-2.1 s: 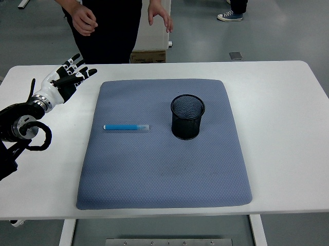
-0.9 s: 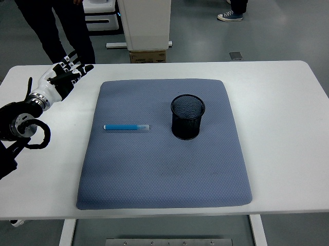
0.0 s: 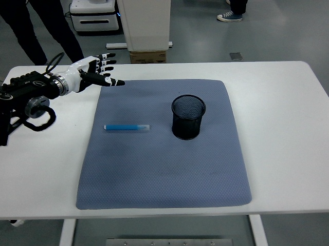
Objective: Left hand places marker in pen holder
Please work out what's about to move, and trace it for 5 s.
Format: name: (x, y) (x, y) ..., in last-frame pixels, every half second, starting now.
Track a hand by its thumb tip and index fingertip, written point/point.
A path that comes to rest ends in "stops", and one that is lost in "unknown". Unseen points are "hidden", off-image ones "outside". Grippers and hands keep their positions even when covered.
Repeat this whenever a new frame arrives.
white and black robot hand: (124, 83)/(116, 54) (129, 108)/(136, 74) (129, 127)/(149, 94) (126, 136)/(151, 108) (126, 141)/(154, 115) (120, 140)/(147, 115) (119, 139)/(145, 114) (118, 139)/(146, 114) (112, 142)/(141, 119) (117, 143)/(143, 120) (120, 142)/(141, 125)

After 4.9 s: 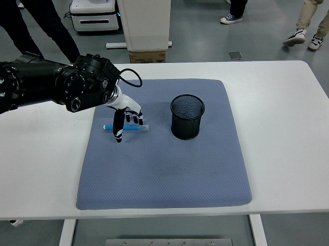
blue marker: (126, 127) (125, 130) (125, 134) (124, 136) (123, 137) (123, 137) (122, 136) (124, 129) (132, 109) (159, 92) (193, 92)
white and black robot hand: (119, 142)/(141, 125) (122, 139)/(139, 128) (124, 139)/(137, 132) (124, 139)/(134, 136) (124, 140)/(134, 137) (123, 140)/(133, 137) (122, 139)/(132, 136) (124, 131)/(134, 128) (133, 112)/(143, 108) (159, 95)/(169, 89) (191, 95)/(202, 88)

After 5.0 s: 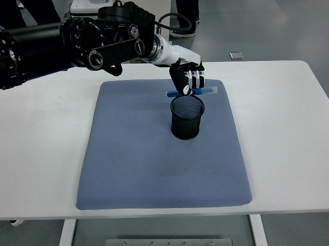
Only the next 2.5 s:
blue marker: (192, 92) (203, 95) (199, 99) (189, 113) stops
white and black robot hand: (190, 95)/(202, 88) (199, 98)/(211, 89) (189, 93)/(202, 76) (167, 81)/(177, 43) (134, 84)/(129, 50) (110, 67)/(93, 43)

